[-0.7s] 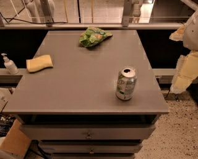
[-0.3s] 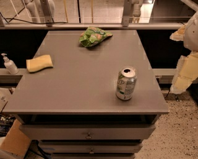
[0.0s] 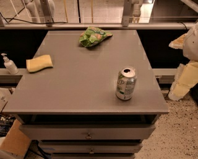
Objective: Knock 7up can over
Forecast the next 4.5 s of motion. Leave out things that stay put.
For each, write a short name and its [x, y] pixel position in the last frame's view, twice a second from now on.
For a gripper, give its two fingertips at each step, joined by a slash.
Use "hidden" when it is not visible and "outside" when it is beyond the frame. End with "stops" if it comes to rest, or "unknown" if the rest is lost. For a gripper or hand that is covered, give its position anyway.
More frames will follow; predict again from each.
silver and green 7up can: [127, 83] [127, 83] [126, 83] [125, 82] [114, 80] [97, 78] [82, 84] [73, 89] [85, 82] [97, 75]
robot gripper with yellow fingers: [172, 98]/[170, 45] [160, 106]/[160, 59] [144, 105]/[146, 66] [127, 100]/[130, 69] [105, 87]/[114, 62] [85, 73]/[101, 50] [87, 68]/[103, 46] [99, 68]/[114, 45] [117, 71]/[129, 47] [129, 74]/[140, 49]

